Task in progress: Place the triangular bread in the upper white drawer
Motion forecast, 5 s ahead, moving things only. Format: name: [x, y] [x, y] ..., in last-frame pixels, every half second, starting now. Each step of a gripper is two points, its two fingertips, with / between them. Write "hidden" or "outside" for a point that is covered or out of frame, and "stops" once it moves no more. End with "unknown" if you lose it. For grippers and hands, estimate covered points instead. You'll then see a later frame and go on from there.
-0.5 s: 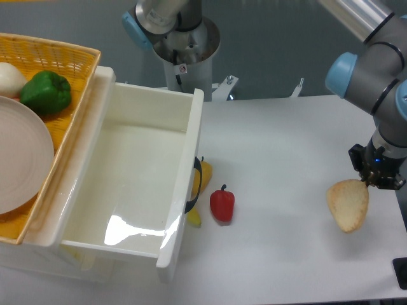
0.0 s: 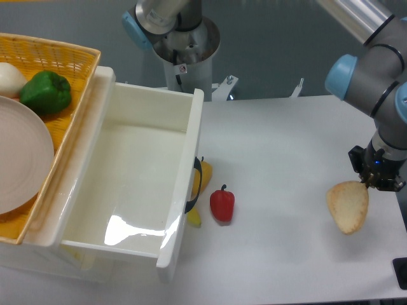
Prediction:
triangular bread slice: [348, 206] [333, 200] [317, 193] [289, 181] [252, 175] [199, 171] [152, 164] [137, 165] [132, 170] [131, 176] [142, 184]
gripper: [361, 191]/[359, 189] [357, 190]/[355, 189] [329, 176]/[327, 174] [299, 160]/[297, 159] [265, 152]/[262, 151] [204, 147]/[202, 147] [156, 139]/[155, 138] [146, 144]/[144, 142] [145, 151]/[143, 149] [147, 158]/[138, 150] [154, 166]/[126, 140]

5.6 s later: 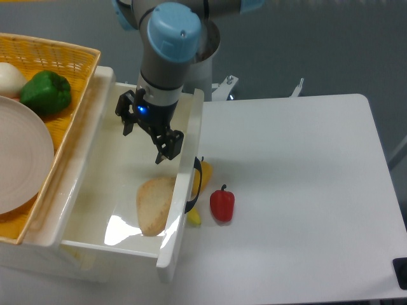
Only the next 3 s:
gripper: [152, 162]/[123, 136] [164, 153]/[130, 128] [228, 157]/[186, 139] [278, 161]/[235, 148] [326, 161]/[287, 146] [346, 166]/[313, 146] [355, 166]/[325, 145]

